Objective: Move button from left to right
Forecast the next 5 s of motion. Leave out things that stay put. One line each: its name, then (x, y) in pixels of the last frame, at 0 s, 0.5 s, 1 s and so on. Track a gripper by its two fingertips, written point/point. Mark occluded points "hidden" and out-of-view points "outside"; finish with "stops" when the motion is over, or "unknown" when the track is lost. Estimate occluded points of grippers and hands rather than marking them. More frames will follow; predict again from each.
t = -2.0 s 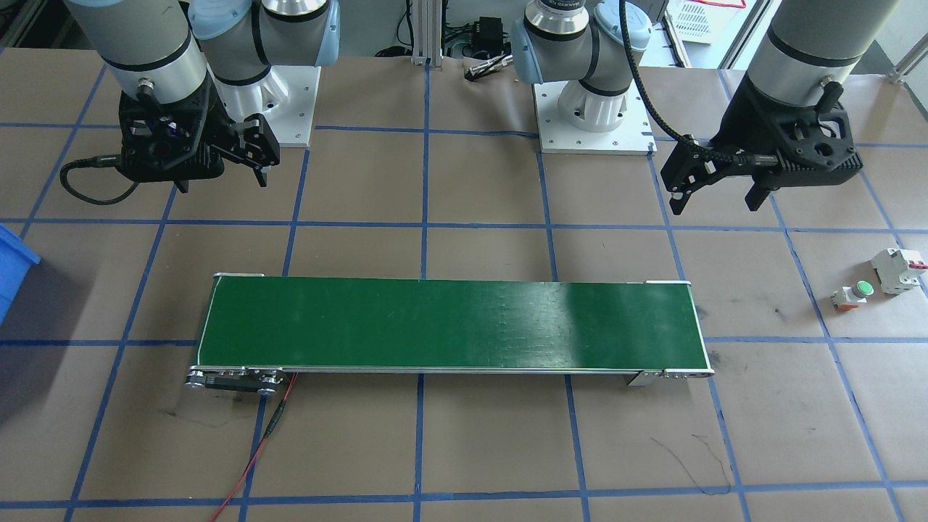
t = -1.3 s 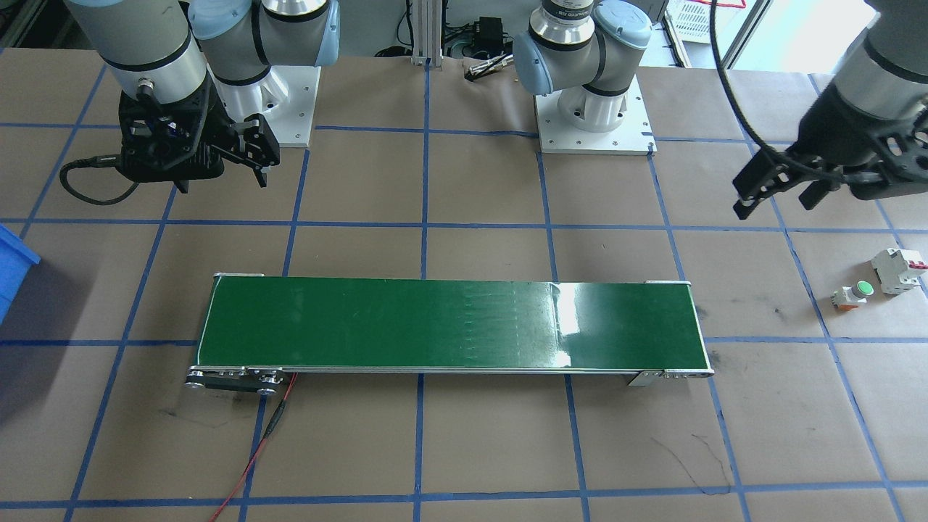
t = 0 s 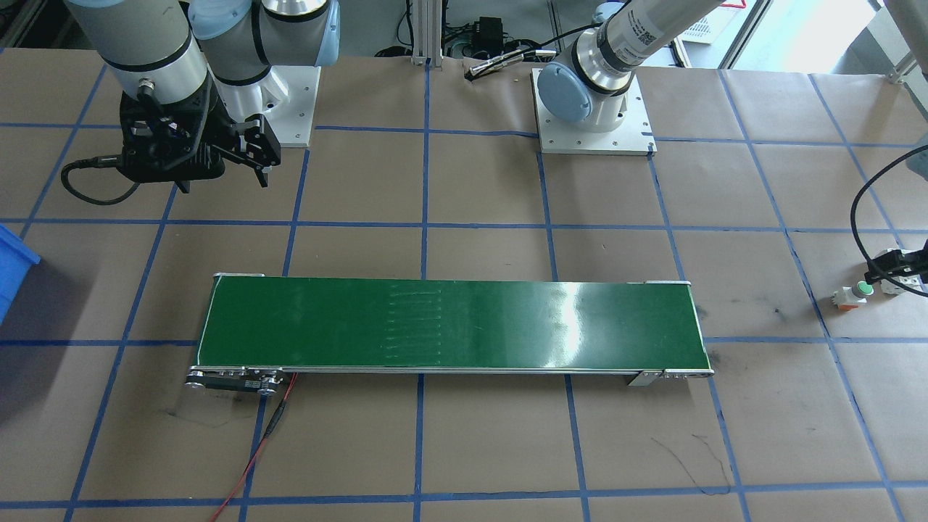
green-capped push button: (851, 296) (851, 296) (851, 296) (851, 296) (850, 297) (841, 299) (819, 305) (790, 313) (719, 331) (696, 340) (677, 346)
right gripper: (869, 280)/(914, 287) (857, 292)/(902, 297) (844, 293)/(886, 300) (832, 292)/(870, 303) (833, 293)/(863, 302) (829, 296)/(853, 303) (807, 300)/(832, 308) (777, 305)/(803, 314) (707, 322)/(732, 331) (686, 330)/(709, 339) (669, 333)/(695, 344)

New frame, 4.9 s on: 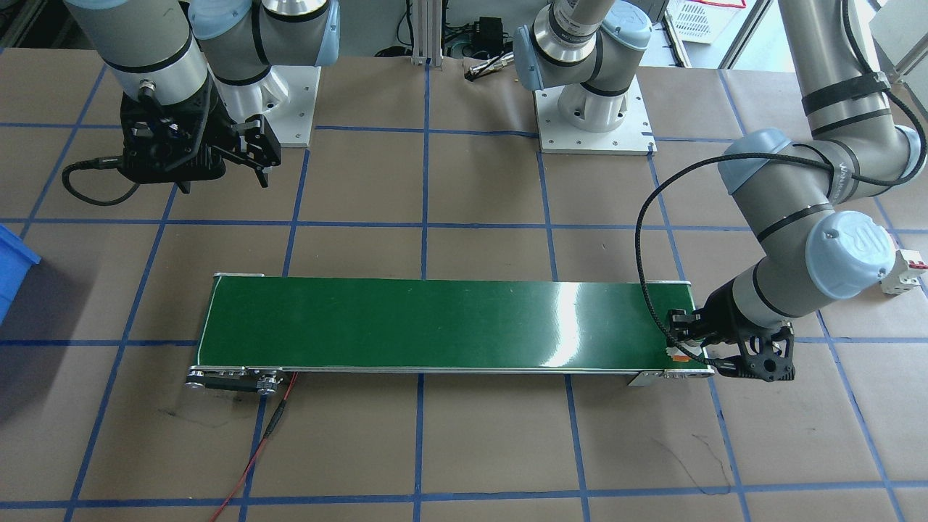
green-capped push button: (682, 347) (658, 342) (627, 341) (597, 341) (567, 341) (537, 341) (506, 340) (474, 340) (443, 339) (414, 339) (384, 339)
left gripper: (186, 193)/(265, 186) (186, 193)/(265, 186) (186, 194)/(265, 186) (186, 194)/(265, 187) (186, 194)/(265, 188) (186, 194)/(264, 188) (189, 217)/(267, 209) (194, 254)/(271, 243) (211, 286)/(282, 271) (244, 311)/(302, 293) (277, 337)/(321, 315)
right gripper: (673, 336)/(693, 345) (652, 318)/(702, 340) (650, 293)/(706, 302) (649, 268)/(712, 265) (669, 261)/(734, 258) (690, 255)/(757, 251) (700, 252)/(768, 248) (705, 252)/(772, 247) stops

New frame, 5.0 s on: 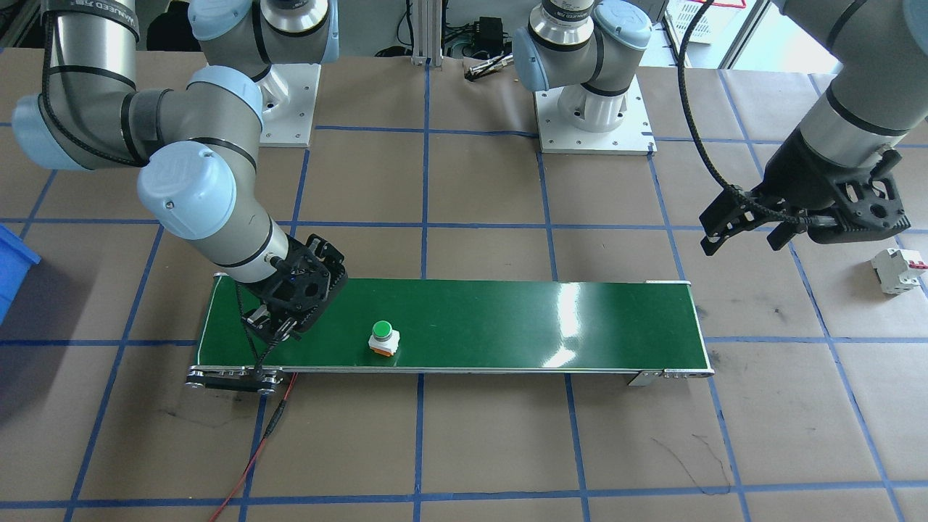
green-capped push button: (383, 339) hidden hidden hidden (164, 348) hidden hidden hidden hidden hidden hidden
left gripper: (278, 338)/(322, 316) (284, 345)/(320, 323) (289, 352)/(318, 329) (267, 358)/(291, 335) (183, 361)/(208, 338) outside outside outside outside outside outside
right gripper: (708, 254)/(774, 248) (709, 252)/(776, 246) (711, 249)/(779, 244) (713, 246)/(781, 241) (715, 241)/(783, 236) (716, 238)/(785, 232) (716, 236)/(785, 230) (716, 234)/(786, 228) (716, 235)/(782, 224) (712, 233)/(778, 221) (680, 238)/(748, 230)

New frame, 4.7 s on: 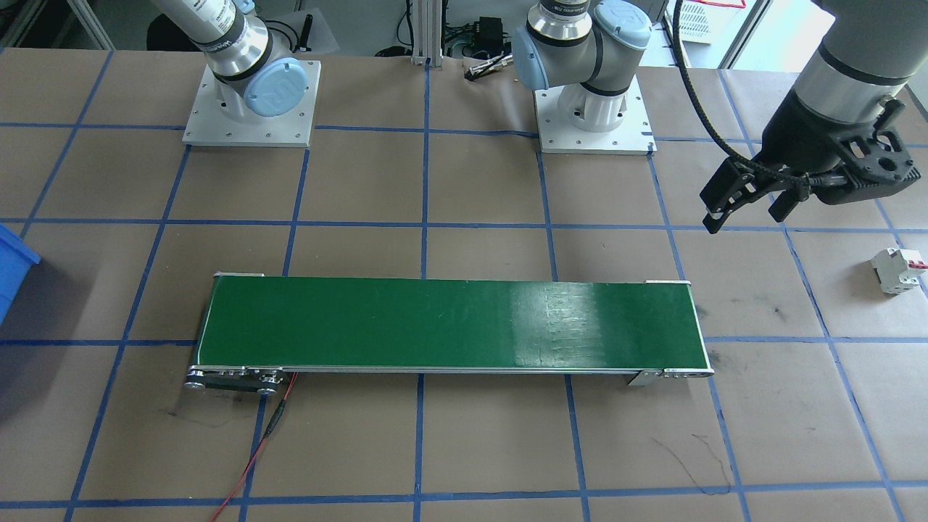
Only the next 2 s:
left gripper: outside outside (3, 177)/(77, 186) (98, 181)/(175, 180) (218, 186)/(299, 172)
right gripper: (710, 232)/(777, 220) (666, 241)/(735, 235) (622, 250)/(693, 249) (619, 252)/(690, 251) (625, 251)/(698, 250)

